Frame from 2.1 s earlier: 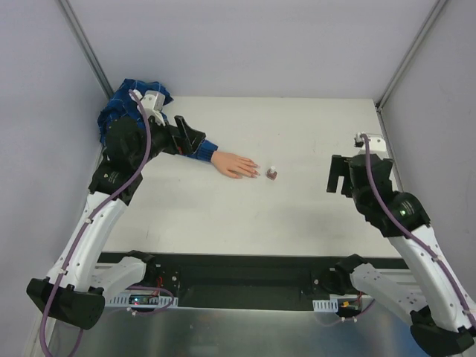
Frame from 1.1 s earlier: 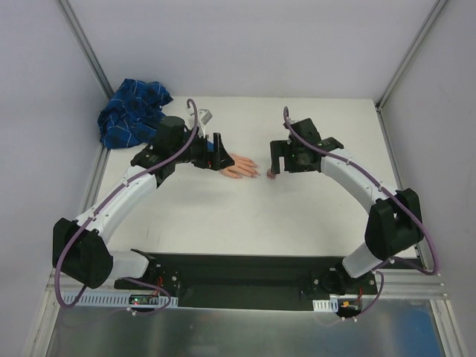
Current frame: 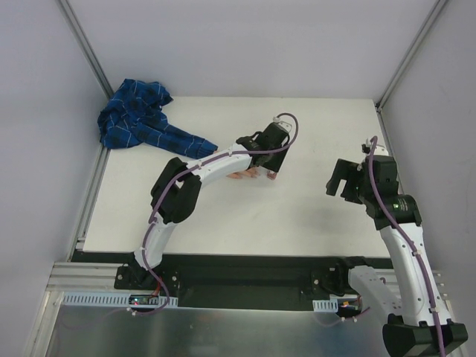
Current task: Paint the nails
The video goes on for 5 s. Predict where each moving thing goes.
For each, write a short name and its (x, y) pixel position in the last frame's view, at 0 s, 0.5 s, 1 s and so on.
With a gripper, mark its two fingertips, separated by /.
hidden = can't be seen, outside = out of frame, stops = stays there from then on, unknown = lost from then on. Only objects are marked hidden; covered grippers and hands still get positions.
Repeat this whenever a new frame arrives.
nail polish bottle with white cap: (272, 173) (272, 173) (272, 173) (272, 178) (268, 177) (265, 177) (262, 177) (262, 177) (266, 175) (279, 173) (283, 177)
robot's left gripper: (265, 160)/(276, 166) (268, 165)/(276, 169) (269, 166)/(275, 170) (273, 177)/(275, 179) (265, 163)/(267, 164) (263, 170)/(266, 170) (262, 171)/(265, 171) (262, 171)/(265, 170) (261, 169)/(266, 169) (255, 158)/(268, 168) (275, 161)/(287, 173)
robot's right gripper: (329, 185)/(356, 192) (328, 188)/(355, 195) (326, 190)/(353, 196) (314, 192)/(339, 195) (279, 202)/(298, 187) (265, 195)/(279, 179) (264, 185)/(270, 177) (260, 182)/(266, 175) (259, 180)/(262, 176) (278, 177)/(282, 173) (279, 184)/(282, 180)

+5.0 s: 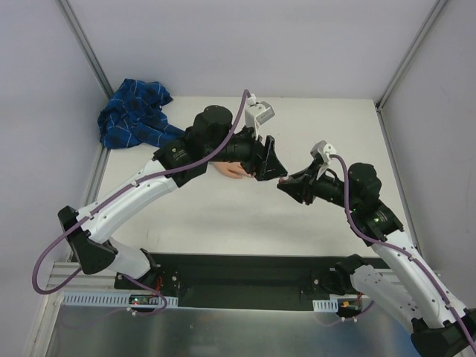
nail polish bottle with white cap: (283, 178) (286, 176) (287, 176) (287, 176) (284, 174) hidden hidden (286, 173) (280, 191) (282, 189) (288, 174)
robot's left gripper: (276, 161)/(288, 172) (282, 163)/(291, 170) (290, 169)/(294, 172) (290, 169)/(292, 170) (289, 166)/(290, 168) (288, 167)/(290, 168) (280, 158)/(293, 166) (290, 162)/(296, 164) (287, 191)/(287, 193) (282, 174)/(283, 193) (277, 157)/(285, 164)
robot's right gripper: (279, 184)/(282, 180) (280, 183)/(283, 180) (281, 182)/(284, 178) (280, 183)/(284, 178) (279, 183)/(284, 176) (277, 180)/(280, 176) (280, 176)/(284, 172) (279, 175)/(283, 171) (271, 203)/(271, 198) (274, 198)/(275, 193) (282, 181)/(285, 176)

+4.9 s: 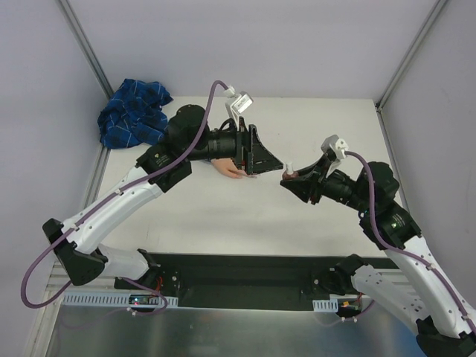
nail polish bottle with white cap: (289, 172) (284, 181) (281, 179) (278, 166) hidden (274, 171) (272, 168) (275, 164) (286, 150) hidden (286, 165)
robot's left gripper: (273, 156)/(284, 164) (291, 170)/(291, 177) (291, 170)/(291, 172) (273, 148)/(276, 148) (267, 146)/(292, 156) (272, 150)/(272, 159) (277, 160)/(272, 168) (283, 156)/(284, 157) (287, 139)/(290, 139) (283, 140)/(297, 145) (267, 144)/(273, 159)
robot's right gripper: (282, 181)/(285, 176) (276, 190)/(278, 184) (273, 186)/(274, 180) (266, 162)/(272, 158) (269, 171)/(273, 166) (267, 183)/(268, 178) (265, 180)/(265, 175) (266, 174)/(268, 169) (281, 152)/(288, 149) (281, 155)/(287, 151) (278, 172)/(283, 167)

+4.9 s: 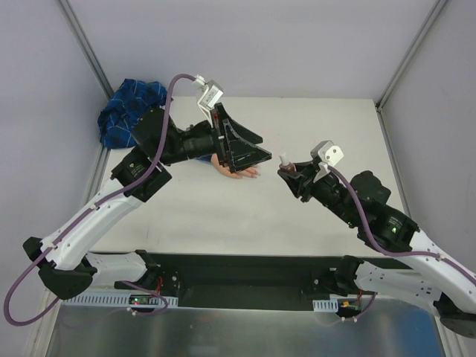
nail polish bottle with white cap: (286, 164) (285, 174) (283, 174) (282, 167) (282, 154) (287, 157) (284, 175) (282, 180) (281, 178) (285, 175) (288, 169)
robot's left gripper: (263, 139)/(272, 153) (278, 164)/(276, 177) (283, 163)/(281, 176) (285, 163)/(285, 165) (285, 139)/(287, 139) (267, 150)/(286, 153) (276, 157)/(276, 169) (284, 164)/(277, 175) (285, 164)/(277, 176) (287, 169)/(283, 175) (300, 156)/(301, 158)
robot's right gripper: (280, 169)/(285, 165) (277, 181)/(281, 176) (273, 183)/(276, 178) (274, 180)/(277, 175) (278, 152)/(285, 149) (283, 161)/(288, 157) (279, 185)/(282, 181) (275, 189)/(278, 185) (274, 187)/(277, 182) (275, 185)/(278, 180) (282, 171)/(286, 167)

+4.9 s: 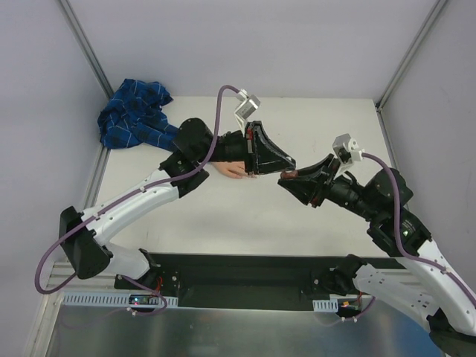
nail polish bottle with white cap: (289, 172) (288, 154) (293, 156) (284, 170) (279, 178) (285, 164) (291, 158) (296, 168) (292, 174) (291, 172) (297, 158)
robot's left gripper: (297, 164)/(297, 165) (288, 143)/(291, 144) (270, 147)/(295, 156) (265, 156)/(270, 174) (283, 168)/(282, 177) (288, 157)/(289, 158) (290, 144)/(293, 145) (268, 141)/(280, 154) (286, 155)/(284, 162) (291, 158)/(289, 163) (303, 145)/(304, 145)
robot's right gripper: (279, 179)/(282, 175) (279, 157)/(285, 154) (283, 161)/(288, 157) (272, 185)/(274, 180) (271, 187)/(273, 182) (274, 172)/(278, 168) (283, 157)/(290, 154) (286, 174)/(291, 169) (281, 185)/(284, 179) (280, 179)/(283, 175) (288, 163)/(293, 160)

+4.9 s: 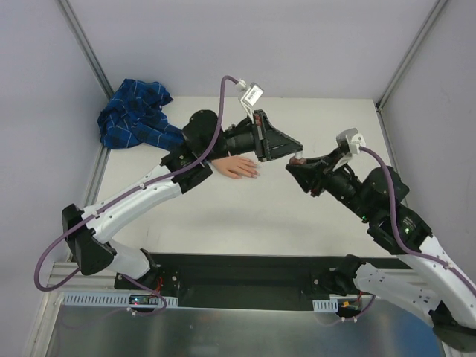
nail polish bottle with white cap: (298, 158) (292, 164) (285, 170) (281, 175) (281, 175) (284, 168) (285, 156) hidden (295, 170) (283, 176) (286, 171)
robot's left gripper: (303, 146)/(303, 147) (297, 144)/(299, 144) (282, 150)/(301, 158) (276, 151)/(277, 161) (283, 169)/(279, 180) (285, 166)/(284, 169) (285, 144)/(286, 145) (282, 149)/(295, 154) (270, 151)/(273, 162) (282, 165)/(279, 174) (286, 163)/(286, 165)
robot's right gripper: (287, 164)/(292, 161) (291, 161)/(297, 158) (281, 168)/(286, 164) (271, 186)/(274, 181) (273, 184)/(276, 179) (272, 182)/(275, 176) (275, 155)/(281, 152) (276, 160)/(281, 156) (284, 178)/(288, 173) (273, 186)/(276, 181) (273, 185)/(276, 180)

